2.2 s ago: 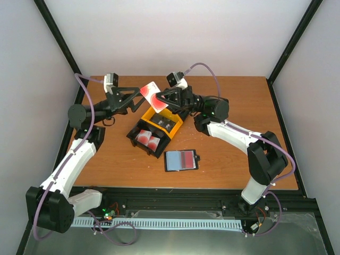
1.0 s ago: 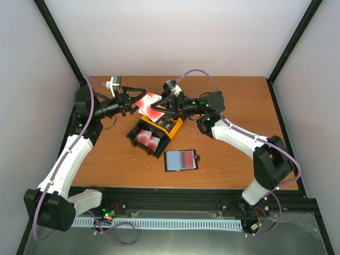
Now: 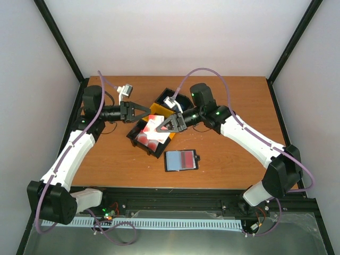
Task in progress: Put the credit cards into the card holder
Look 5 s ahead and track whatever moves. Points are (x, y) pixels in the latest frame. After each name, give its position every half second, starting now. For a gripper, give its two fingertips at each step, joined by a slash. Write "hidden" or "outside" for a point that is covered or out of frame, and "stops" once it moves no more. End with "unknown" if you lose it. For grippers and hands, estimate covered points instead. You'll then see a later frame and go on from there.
red and white credit card: (155, 126) (154, 126) (154, 127) (153, 126) (153, 124) (147, 119) (149, 124) (162, 151) (163, 166) (161, 165) (157, 161)
red and white credit card: (158, 131) (158, 131) (158, 132) (158, 130) (158, 127) (161, 123) (174, 128) (189, 147) (186, 156) (185, 157) (182, 158)
robot's left gripper: (150, 112)/(150, 111) (151, 116)/(151, 115) (152, 117)/(152, 117) (151, 115)/(151, 115) (149, 114)/(149, 114) (133, 106)/(133, 106) (139, 112)/(139, 112) (163, 147)/(163, 147) (161, 157)/(161, 157) (161, 156)/(161, 156) (156, 151)/(156, 151)
robot's right gripper: (157, 130)/(157, 130) (157, 131)/(157, 131) (157, 132)/(157, 132) (159, 130)/(159, 130) (159, 128)/(160, 128) (164, 121)/(165, 121) (173, 122)/(173, 122) (192, 151)/(192, 151) (184, 155)/(184, 155) (185, 157)/(186, 157) (182, 158)/(183, 158)

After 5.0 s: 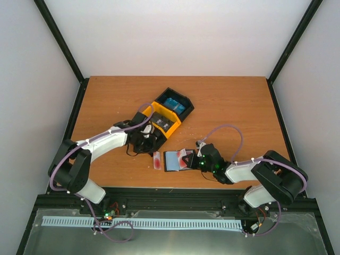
red and white credit card: (157, 160) (159, 167) (160, 171) (160, 171) (160, 171) (160, 171) (160, 171) (161, 172) stops
robot's left gripper: (155, 151)/(155, 151) (158, 158)/(158, 158) (159, 161)/(159, 161) (158, 161)/(158, 161) (158, 160)/(158, 160) (159, 160)/(159, 160) (159, 160)/(159, 160) (159, 162)/(159, 162) stops
robot's right gripper: (182, 158)/(183, 158) (181, 158)/(181, 159) (179, 160)/(180, 160) (171, 158)/(179, 161) (168, 159)/(180, 161) (168, 162)/(181, 163) (168, 164)/(184, 164) (170, 167)/(185, 166) (166, 167)/(181, 167) (169, 165)/(184, 165) (172, 164)/(182, 165)

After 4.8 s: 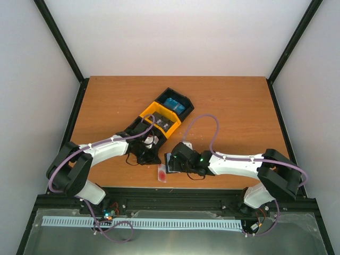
red and white credit card: (162, 173) (162, 173) (162, 173) (162, 173) (162, 173) (162, 173) (161, 173) (166, 156) (179, 126) (180, 128) (178, 125)
robot's left gripper: (160, 163)/(160, 163) (160, 163)/(160, 163) (160, 163)/(160, 163) (160, 163)/(160, 163) (160, 163)/(160, 163) (160, 163)/(160, 163) (161, 163)/(161, 163) (162, 152)/(162, 152) (175, 112)/(175, 112) (175, 115)/(175, 115) (171, 127)/(171, 128)
robot's right gripper: (169, 163)/(182, 164) (171, 169)/(182, 169) (166, 173)/(176, 172) (161, 169)/(171, 168) (176, 159)/(188, 160) (171, 160)/(182, 160) (169, 161)/(179, 161) (175, 143)/(188, 143) (180, 137)/(189, 131) (181, 132)/(182, 131) (180, 128)/(180, 128)

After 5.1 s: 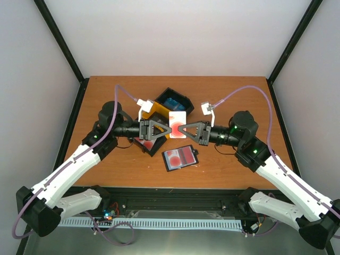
red and white credit card: (177, 125) (173, 127) (170, 141) (171, 153) (175, 156) (177, 157) (178, 157) stops
robot's left gripper: (170, 129)/(171, 130) (171, 129)/(171, 129) (166, 144)/(166, 144) (172, 154)/(172, 154) (175, 158)/(175, 158) (176, 159)/(176, 159) (177, 158)/(177, 158) (178, 159)/(178, 159) (180, 159)/(180, 159) (177, 156)/(177, 156) (181, 157)/(181, 157)
robot's right gripper: (179, 128)/(179, 127) (175, 132)/(175, 132) (185, 142)/(195, 142) (193, 157)/(204, 158) (192, 160)/(200, 160) (192, 158)/(200, 158) (191, 157)/(199, 157) (191, 157)/(198, 157) (191, 156)/(196, 156) stops

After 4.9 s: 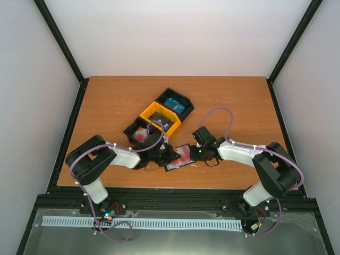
red and white credit card: (180, 156) (178, 157) (173, 158) (172, 159) (172, 159) (172, 159) (172, 158) (172, 157) stops
red and white credit card: (172, 159) (167, 161) (162, 163) (160, 163) (160, 163) (160, 163) (161, 162) stops
black card holder with clear sleeves: (178, 158) (173, 159) (168, 161) (167, 161) (167, 161) (166, 161) (167, 160) stops
robot's left gripper: (180, 157)/(180, 157) (175, 161)/(181, 156) (168, 163)/(178, 155) (164, 164)/(175, 155) (162, 166)/(173, 158) (166, 162)/(175, 157) (169, 160)/(177, 156) (168, 159)/(179, 154) (166, 161)/(178, 155) (170, 159)/(180, 155) (167, 157)/(180, 153)
robot's right gripper: (190, 156)/(194, 156) (188, 156)/(192, 156) (187, 156)/(191, 156) (184, 157)/(189, 157) (182, 159)/(187, 159) (181, 162)/(187, 161) (180, 161)/(185, 161) (184, 160)/(190, 160) (181, 159)/(188, 159) (180, 159)/(186, 159) (185, 156)/(192, 156)

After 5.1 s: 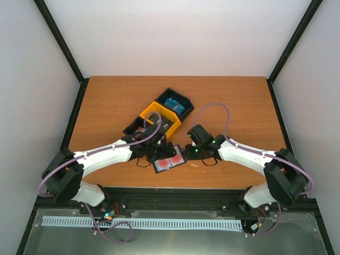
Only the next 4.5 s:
robot's left gripper: (161, 157)/(176, 153) (135, 169)/(150, 162) (139, 158)/(147, 155) (146, 154)/(155, 151) (142, 152)/(150, 148) (138, 150)/(146, 145) (140, 161)/(147, 157) (140, 164)/(146, 159) (141, 162)/(147, 158) (147, 162)/(153, 158)
robot's right gripper: (184, 154)/(192, 154) (182, 153)/(192, 152) (181, 153)/(191, 153) (182, 153)/(191, 152) (182, 152)/(191, 152) (178, 150)/(188, 149) (157, 164)/(168, 157) (158, 166)/(169, 158) (159, 164)/(170, 156) (161, 163)/(172, 156)

